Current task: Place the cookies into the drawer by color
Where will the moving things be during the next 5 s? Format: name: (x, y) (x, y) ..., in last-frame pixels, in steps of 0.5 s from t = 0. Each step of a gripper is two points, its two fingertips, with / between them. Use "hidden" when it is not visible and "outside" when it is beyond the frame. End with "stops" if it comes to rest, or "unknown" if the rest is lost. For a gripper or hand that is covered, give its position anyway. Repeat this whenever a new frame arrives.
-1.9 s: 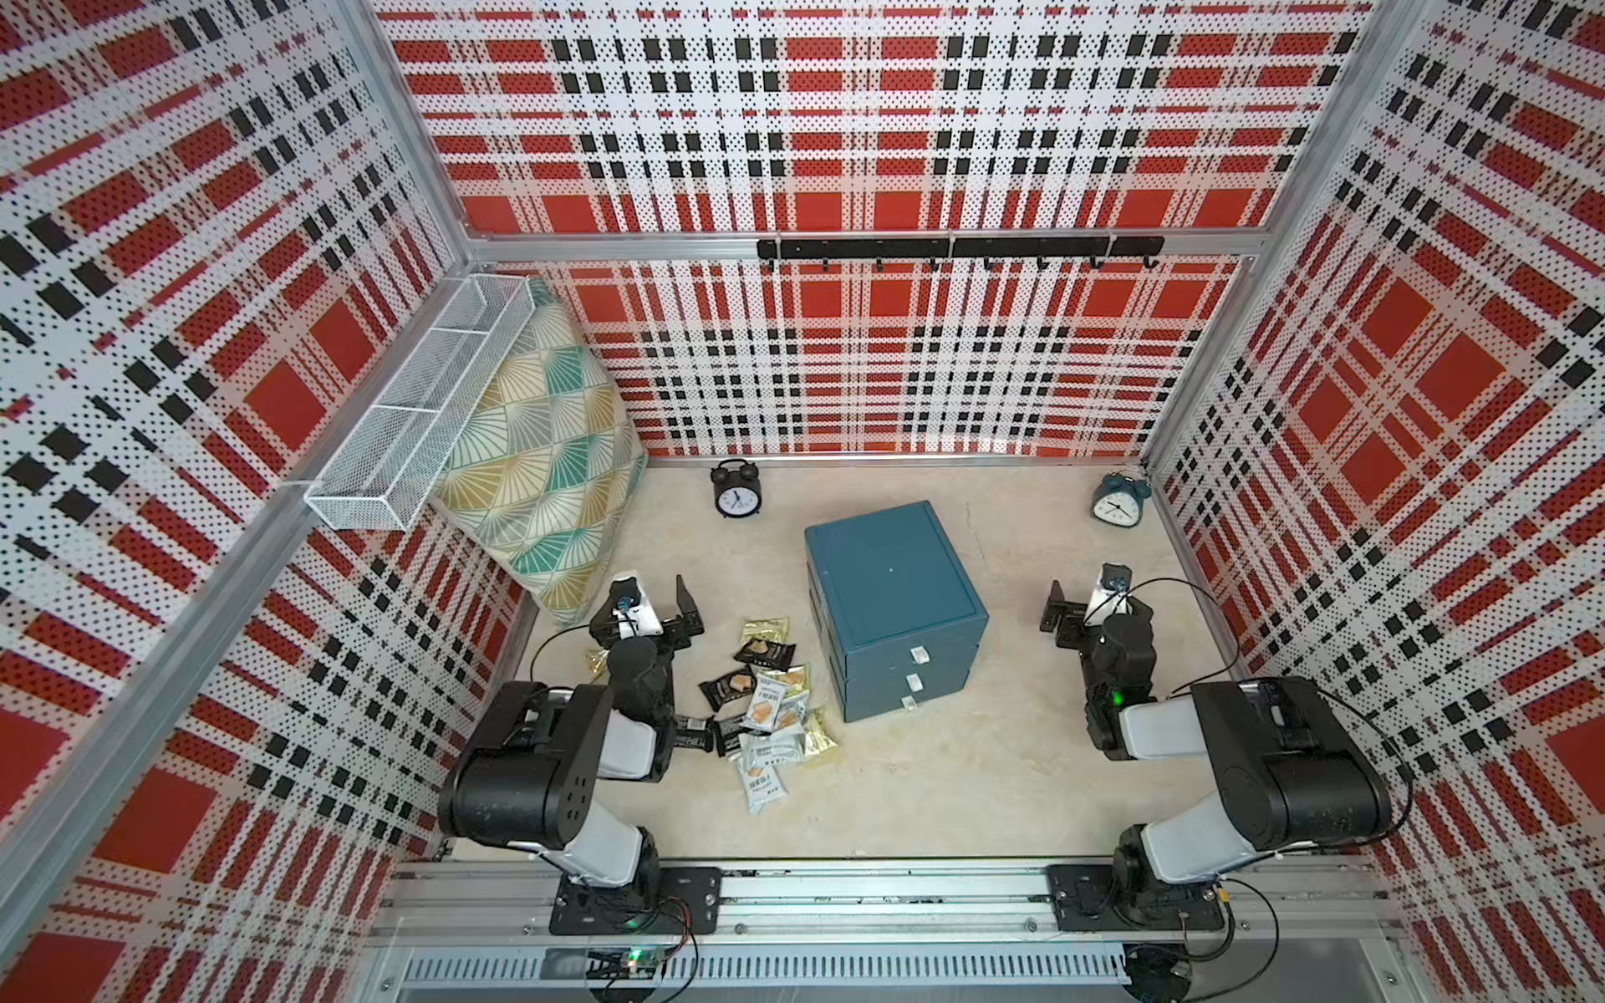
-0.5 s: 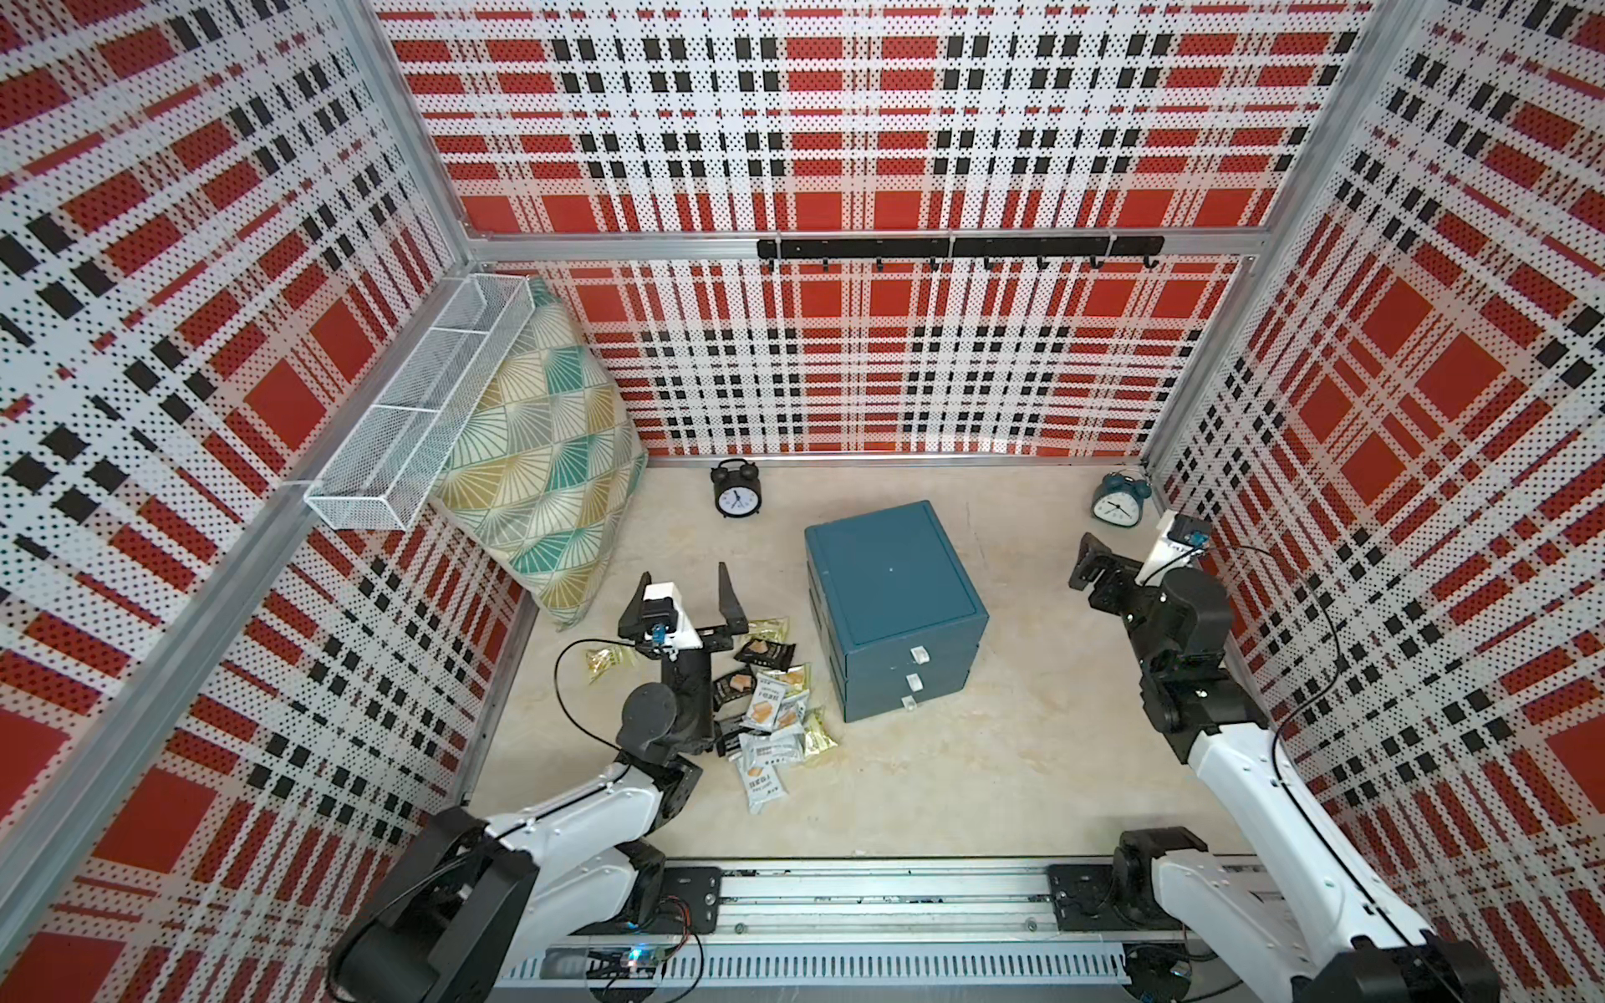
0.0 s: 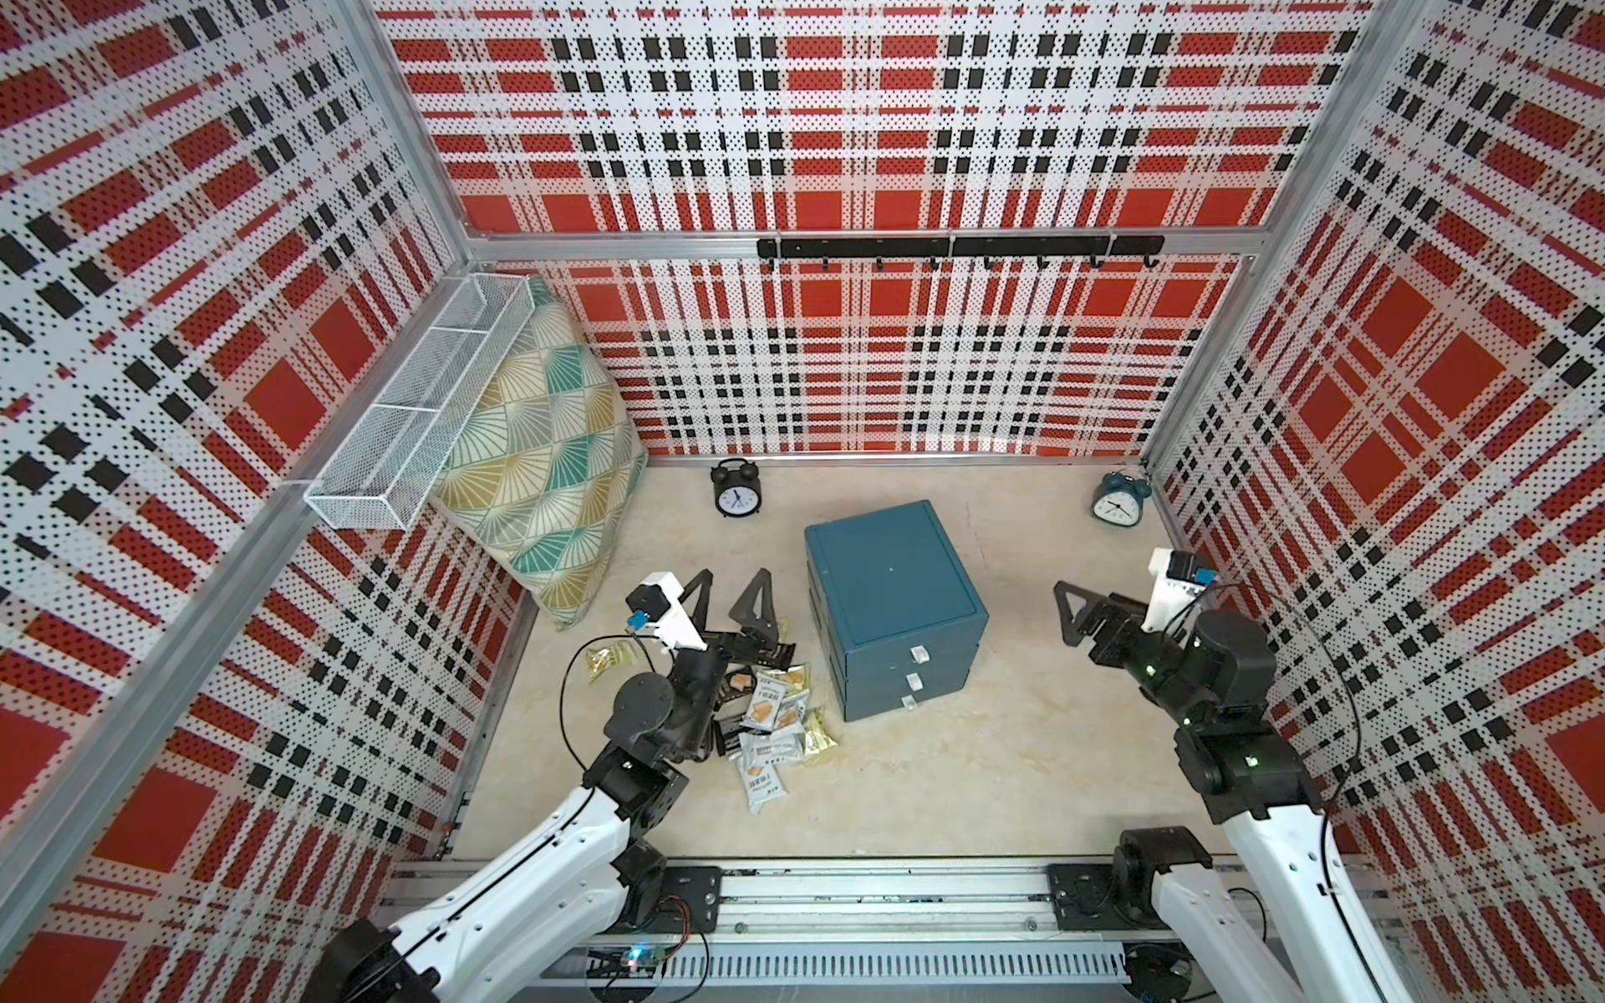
teal drawer cabinet: (893, 607) (893, 607) (891, 601) (874, 560) (868, 544) stops
teal drawer: (908, 637) (908, 637) (906, 630) (893, 579) (888, 559) (888, 559) (888, 559) (894, 567) (907, 582) (920, 597) (920, 597)
robot's left gripper: (710, 573)/(768, 573) (759, 594)/(799, 595) (783, 603)/(822, 615) (786, 605)/(826, 617) (782, 607)/(825, 618) (781, 591)/(820, 586) (792, 583)/(835, 588) (789, 580)/(833, 587) (767, 577)/(813, 582) (737, 577)/(783, 571) (723, 582)/(766, 581)
robot's right gripper: (1055, 587)/(1106, 599) (968, 681)/(999, 671) (891, 667)/(931, 658) (886, 575)/(926, 574) (891, 577)/(924, 576) (885, 579)/(917, 581) (891, 572)/(910, 575) (910, 580)/(914, 581) (939, 617)/(942, 617) (943, 638)/(973, 640) (908, 686)/(951, 666)

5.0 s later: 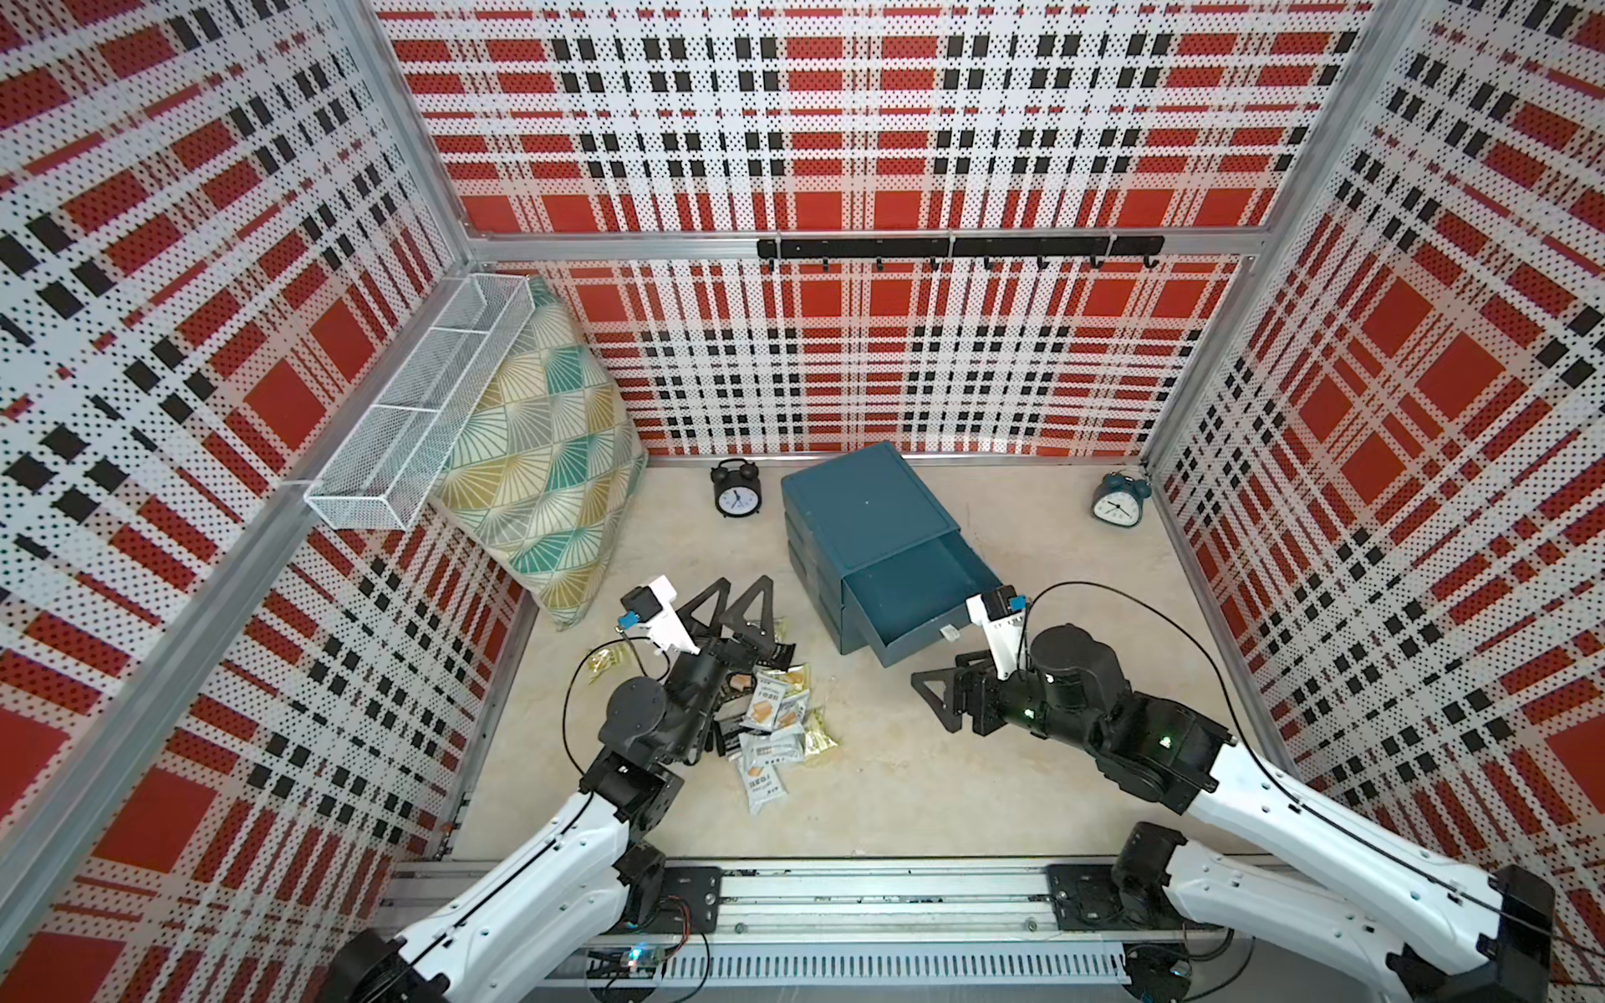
white cookie packet: (787, 710) (787, 710) hidden hidden hidden hidden (769, 666) (823, 622) (886, 606) (922, 603) (920, 609)
robot's left gripper: (725, 581)/(768, 580) (673, 589)/(711, 567) (680, 608)/(707, 578) (676, 603)/(701, 575) (676, 603)/(701, 575) (676, 598)/(701, 573) (686, 587)/(715, 583) (697, 591)/(732, 594) (733, 583)/(774, 582) (762, 586)/(809, 583) (764, 651)/(797, 644)
robot's right gripper: (912, 681)/(956, 663) (844, 735)/(882, 702) (785, 735)/(815, 697) (782, 737)/(803, 700) (794, 735)/(805, 711) (797, 721)/(799, 718) (795, 685)/(798, 682) (845, 630)/(848, 627) (926, 594)/(930, 593) (911, 605)/(955, 591) (894, 687)/(935, 652)

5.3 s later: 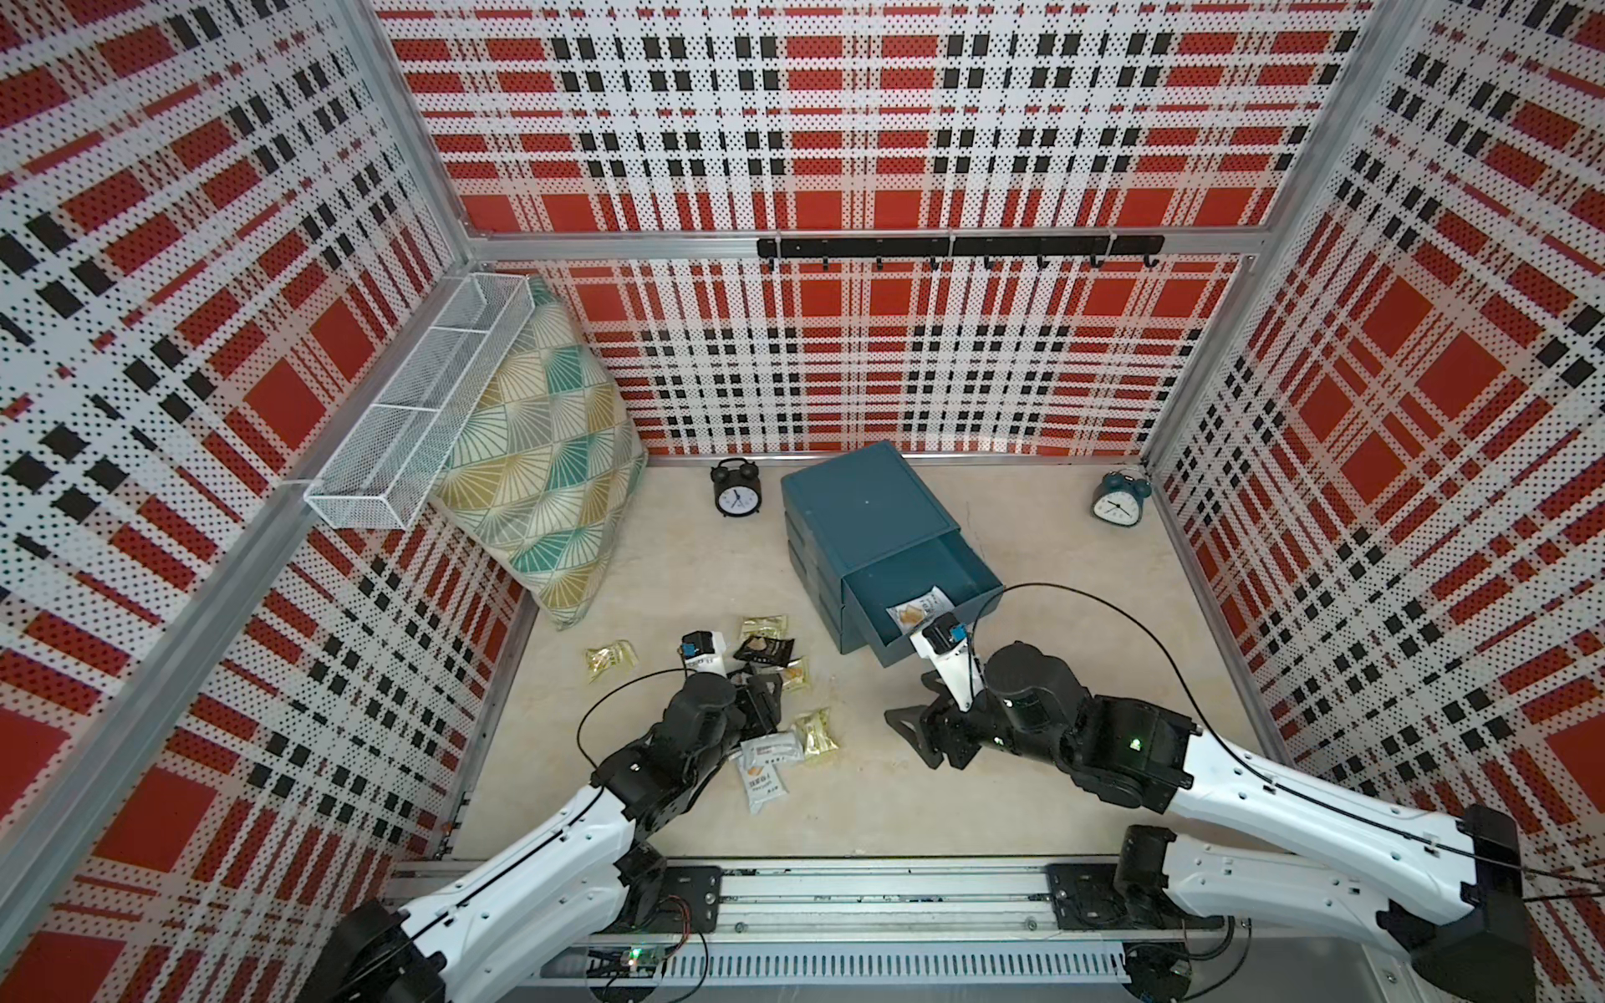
white cookie packet: hidden hidden hidden hidden (800, 675) (808, 680) (822, 689) (843, 689) (898, 631) (934, 592) (928, 595)
robot's left gripper: (745, 690)/(780, 680) (730, 699)/(767, 689) (736, 697)/(783, 691) (749, 700)/(774, 697) (780, 668)/(805, 668) (821, 688)/(846, 698) (837, 696)/(863, 709) (832, 691)/(863, 706) (785, 675)/(849, 690) (747, 683)/(800, 671) (741, 708)/(791, 689)
robot's right gripper: (886, 721)/(922, 683) (876, 738)/(911, 701) (872, 746)/(906, 710) (874, 744)/(909, 710) (850, 709)/(884, 686) (837, 685)/(862, 669) (844, 686)/(859, 677) (845, 677)/(848, 676) (899, 621)/(902, 620) (936, 560)/(939, 559) (934, 563)/(959, 560)

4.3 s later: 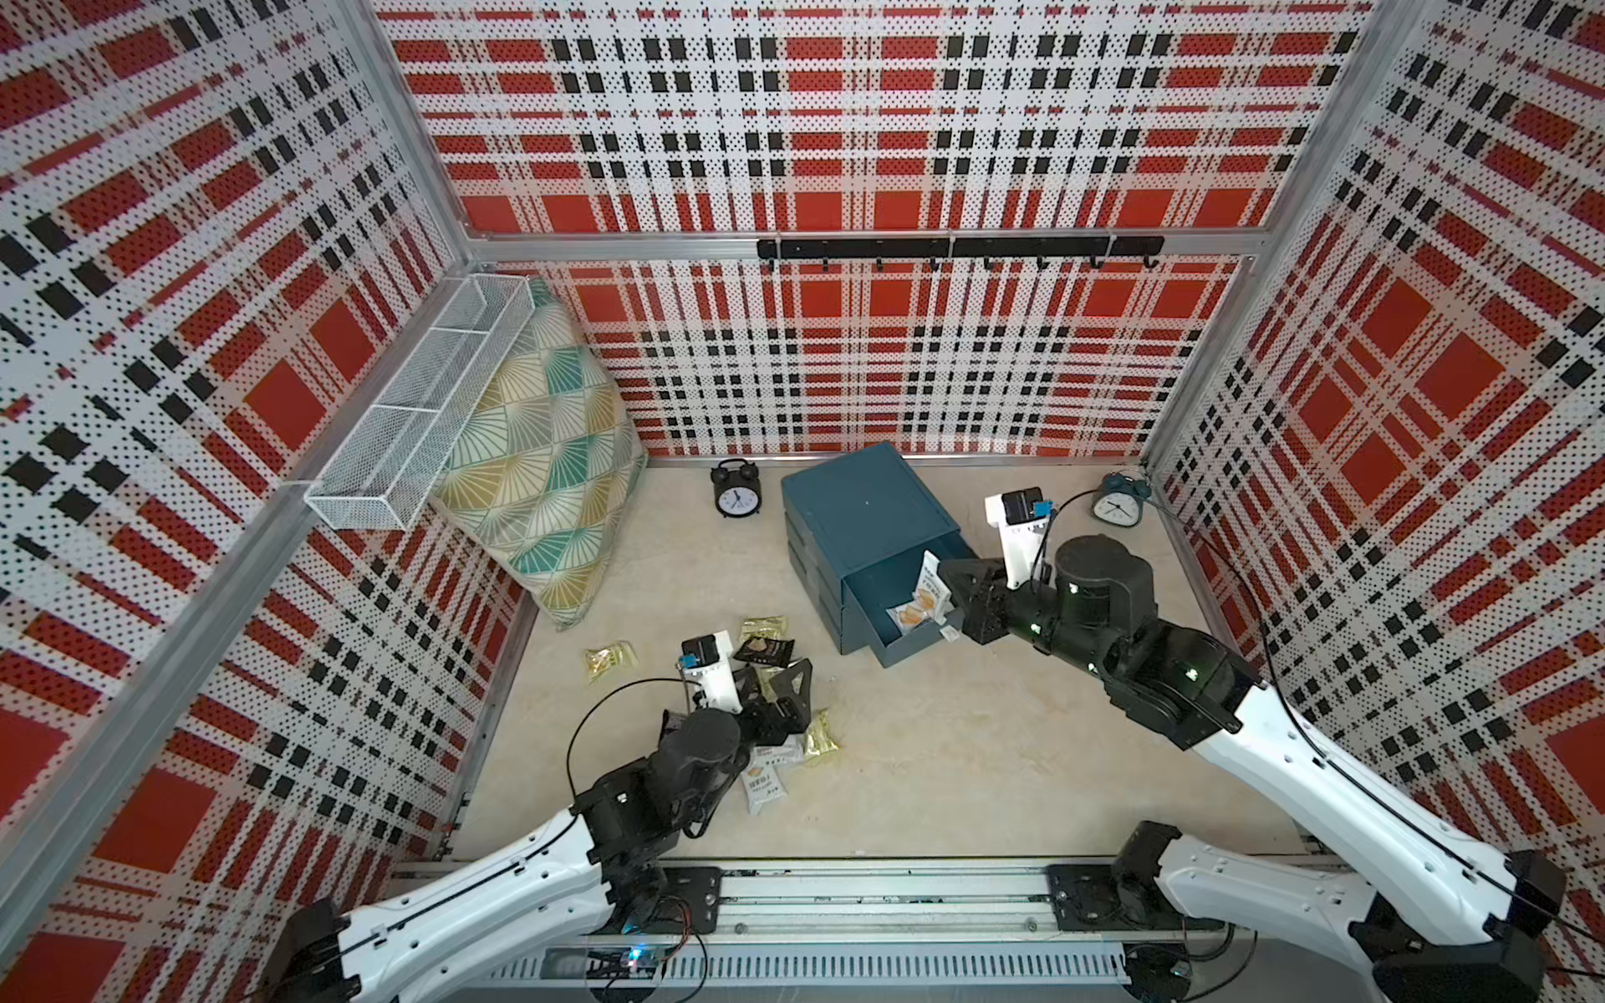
robot's left gripper: (753, 671)/(809, 664) (743, 700)/(793, 683) (729, 708)/(763, 686) (736, 724)/(759, 707) (734, 729)/(760, 711) (736, 731)/(763, 712) (745, 739)/(760, 728) (757, 732)/(758, 731) (773, 707)/(774, 707) (766, 677)/(770, 674) (739, 734)/(767, 712)
robot's right gripper: (940, 568)/(943, 567) (928, 561)/(946, 558) (939, 582)/(968, 577) (933, 643)/(957, 630) (927, 648)/(951, 636) stops

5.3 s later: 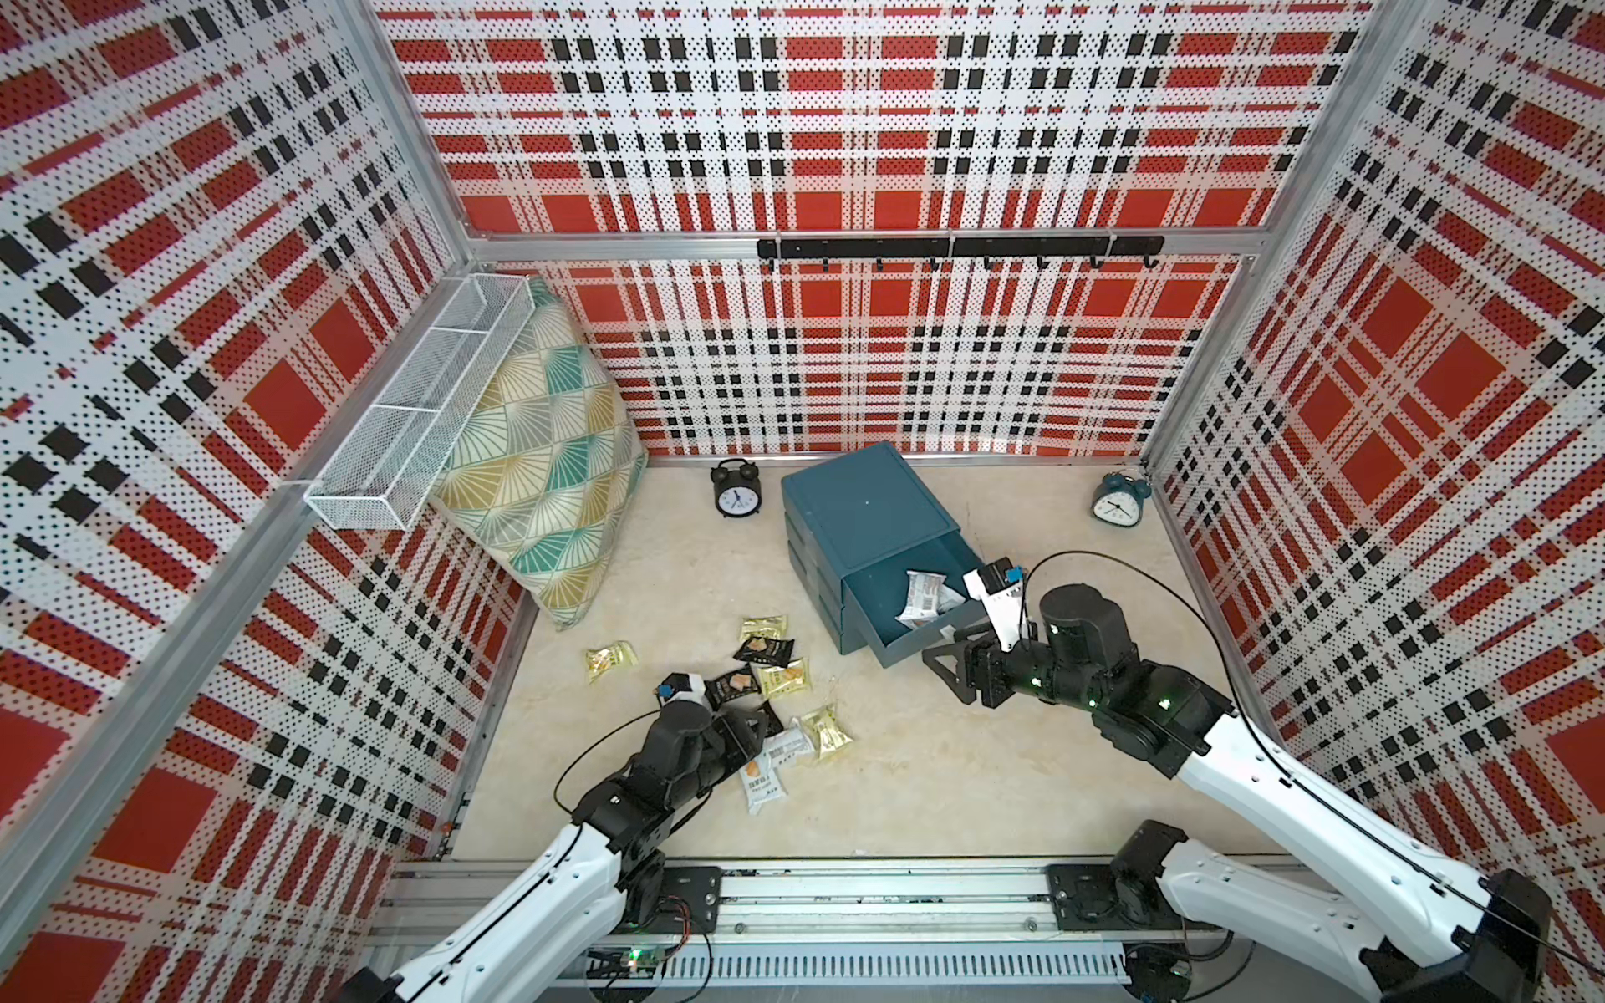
white cookie packet: (782, 745) (789, 746) (794, 748) (798, 727) (807, 659) (850, 609) (903, 586) (886, 599) stops
robot's left gripper: (744, 736)/(765, 719) (754, 741)/(772, 727) (765, 741)/(766, 741) (775, 722)/(776, 721) (784, 645)/(785, 644) (819, 561)/(820, 560) (884, 557)/(905, 550) (818, 573)/(864, 561) (730, 647)/(777, 622) (703, 718)/(745, 678) (681, 727)/(719, 682)
robot's right gripper: (922, 658)/(954, 639) (920, 658)/(951, 640) (919, 658)/(951, 640) (919, 658)/(950, 640) (914, 662)/(961, 635) (922, 657)/(971, 632) (933, 645)/(987, 631) (932, 663)/(981, 642) (885, 716)/(916, 681) (815, 792)/(846, 744) (763, 812)/(804, 767)

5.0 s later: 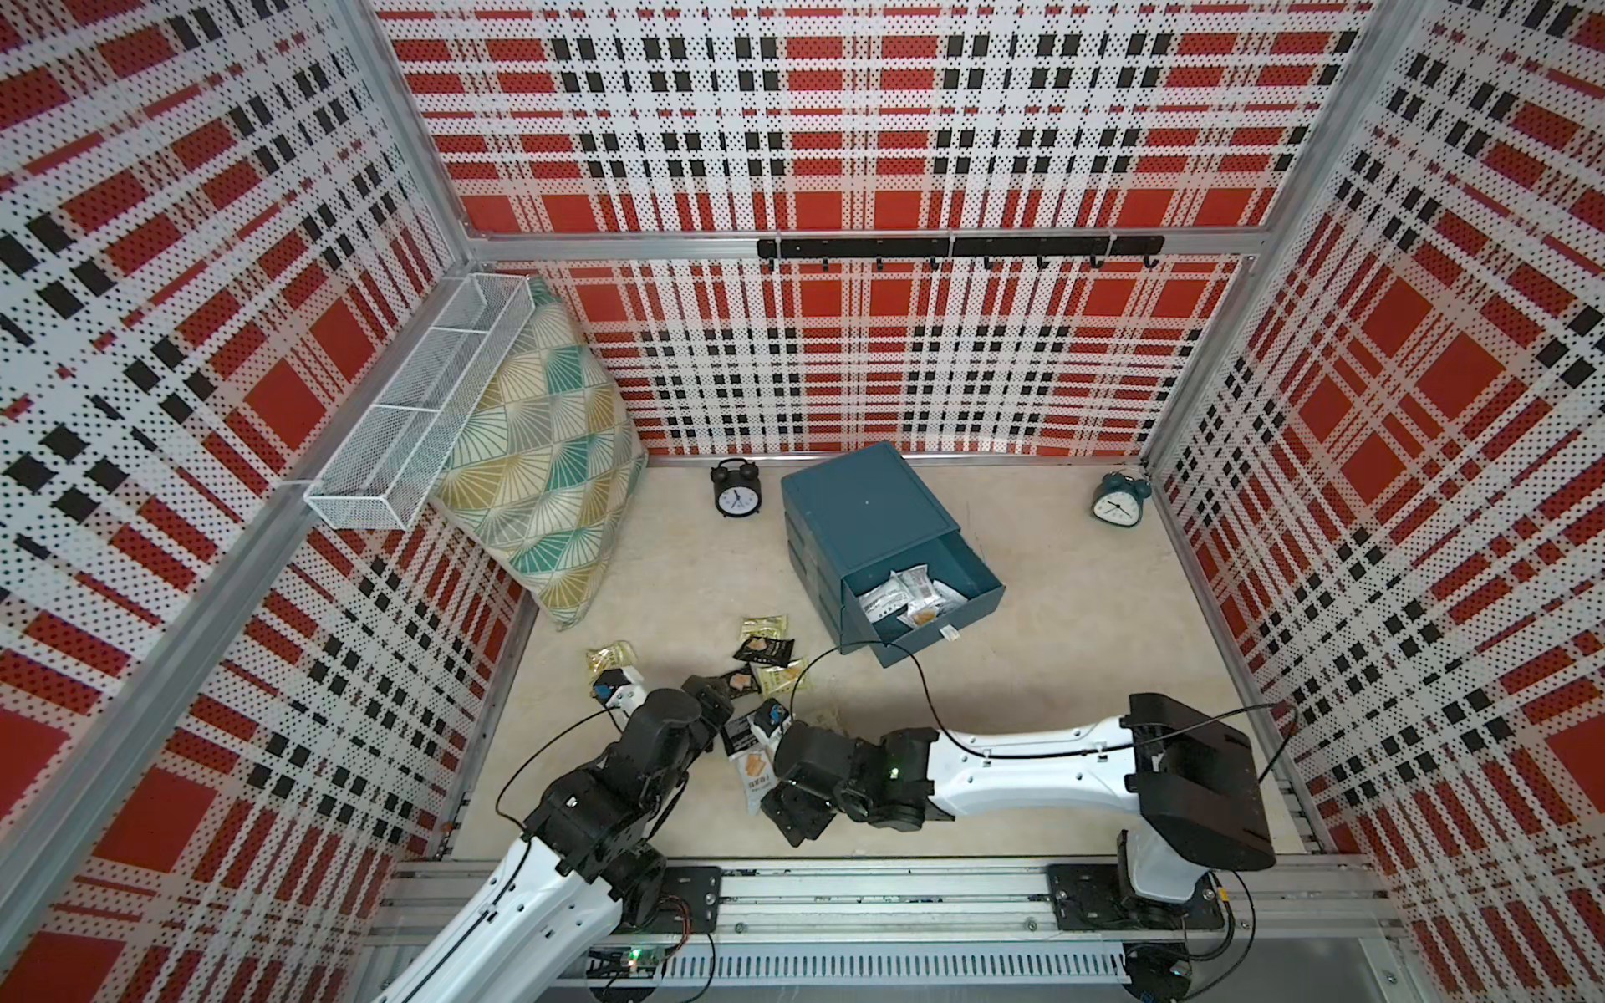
white cookie packet: (760, 780) hidden hidden hidden (780, 687) (845, 634) (914, 587) (931, 591) (955, 584) stops
robot's left gripper: (681, 727)/(719, 683) (662, 698)/(694, 657) (658, 696)/(691, 657) (665, 695)/(699, 657) (698, 671)/(732, 645) (747, 642)/(785, 629) (833, 648)/(881, 651) (828, 628)/(878, 628) (784, 574)/(832, 565) (780, 538)/(827, 521) (798, 527)/(843, 514)
robot's right gripper: (763, 812)/(804, 767) (738, 797)/(784, 761) (748, 795)/(790, 765) (773, 788)/(802, 768) (776, 754)/(806, 733) (833, 651)/(865, 636) (927, 594)/(960, 587) (928, 580)/(970, 571) (943, 609)/(985, 597) (957, 667)/(997, 655) (942, 653)/(969, 648)

